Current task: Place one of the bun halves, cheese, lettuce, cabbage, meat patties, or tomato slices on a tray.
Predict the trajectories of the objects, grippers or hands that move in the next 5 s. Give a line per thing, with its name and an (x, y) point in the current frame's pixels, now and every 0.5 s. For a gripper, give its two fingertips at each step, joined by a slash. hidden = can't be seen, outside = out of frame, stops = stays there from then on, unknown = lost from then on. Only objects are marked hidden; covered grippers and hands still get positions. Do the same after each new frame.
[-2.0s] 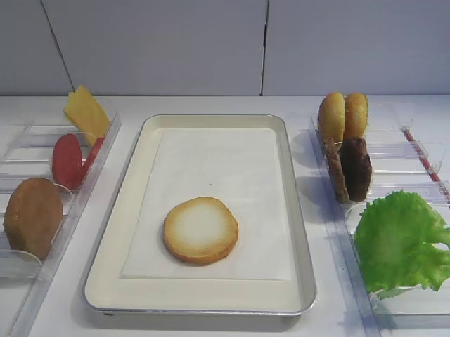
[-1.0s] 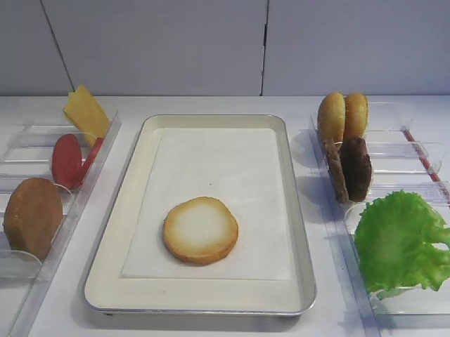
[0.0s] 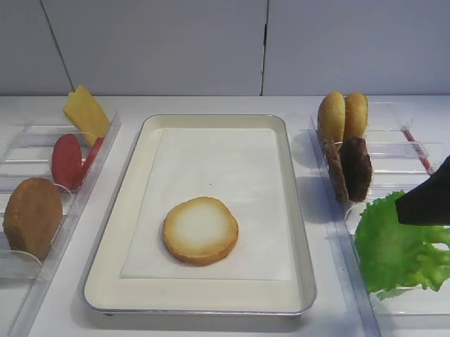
round green lettuce leaf: (395, 241) (394, 242) (391, 241) (385, 216) (335, 192) (252, 188) (186, 192) (168, 204) (184, 218) (195, 222) (201, 226)
robot's right gripper: (412, 211)/outside (387, 216)/(422, 223) (397, 217)/(409, 219) (399, 199)/(403, 200) (406, 156)/(410, 158) (293, 139)/(296, 140) (191, 164)/(195, 165) (166, 185)/(169, 186) (197, 195)/(201, 195) (219, 197)/(222, 197) (201, 204)/(239, 194)

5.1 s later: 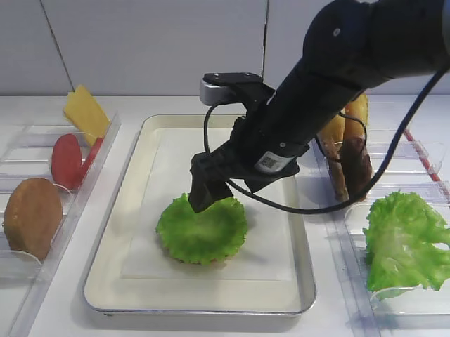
robot's right gripper: (201, 204)/(242, 190) (293, 163)/(334, 135) (421, 138)/outside outside outside stops

